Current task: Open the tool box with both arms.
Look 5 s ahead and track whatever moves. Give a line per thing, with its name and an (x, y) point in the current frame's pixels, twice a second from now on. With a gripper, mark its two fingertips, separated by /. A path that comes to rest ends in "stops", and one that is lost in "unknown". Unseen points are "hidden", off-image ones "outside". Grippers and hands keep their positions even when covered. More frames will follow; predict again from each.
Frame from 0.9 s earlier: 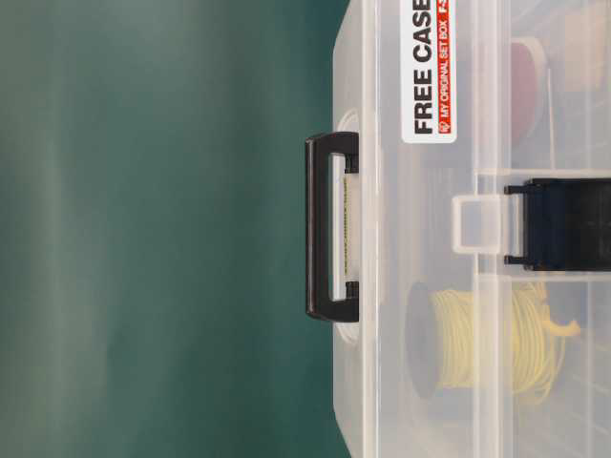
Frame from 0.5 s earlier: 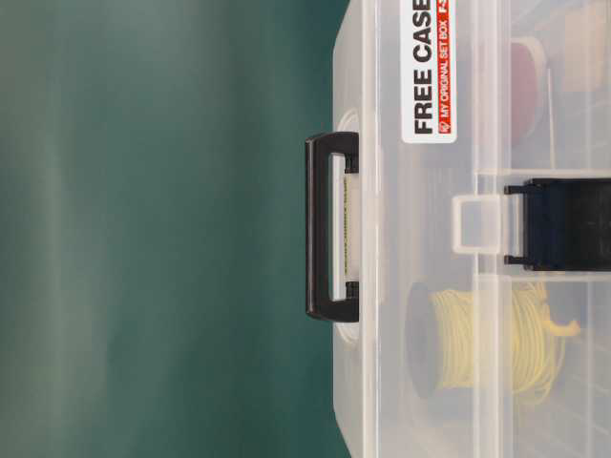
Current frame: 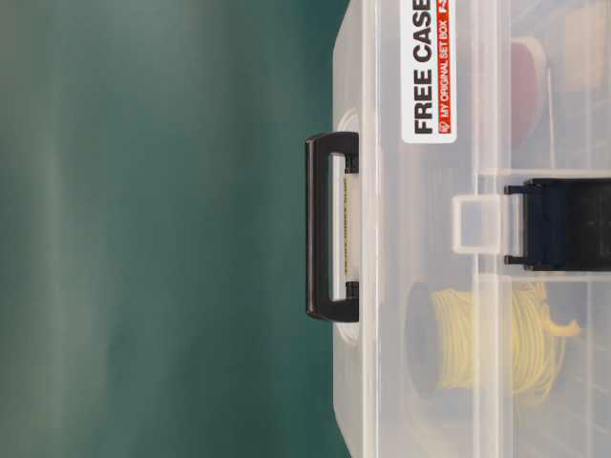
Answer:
translucent plastic tool box: (475, 227) (475, 227) (475, 227) (475, 227) (474, 222) (461, 223) (445, 224) (429, 224) (414, 224) (407, 223) (412, 222)
right gripper: outside outside outside outside outside outside outside outside outside (295, 423)/(118, 456) (289, 406)/(110, 456)

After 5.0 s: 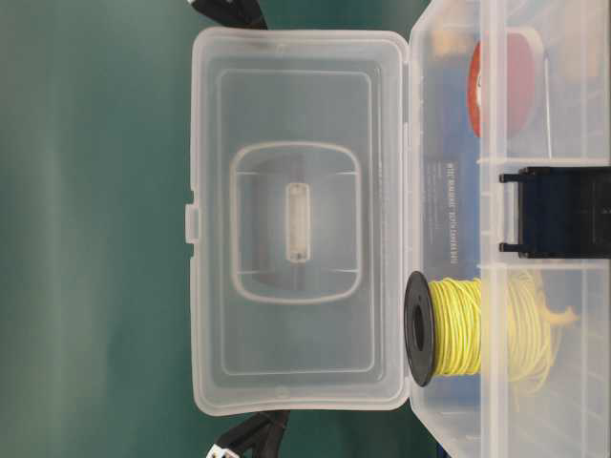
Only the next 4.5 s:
translucent plastic tool box: (412, 222) (420, 225) (416, 225) (428, 225) (447, 226) stops
left gripper: (269, 36)/(86, 0) (283, 51)/(95, 22) (275, 41)/(89, 8) (270, 34)/(86, 0) (265, 2)/(86, 0) (262, 18)/(83, 0) outside outside outside outside
right gripper: (289, 406)/(110, 456) (297, 404)/(115, 455) (295, 417)/(115, 456) (294, 425)/(115, 456) outside outside outside outside outside outside

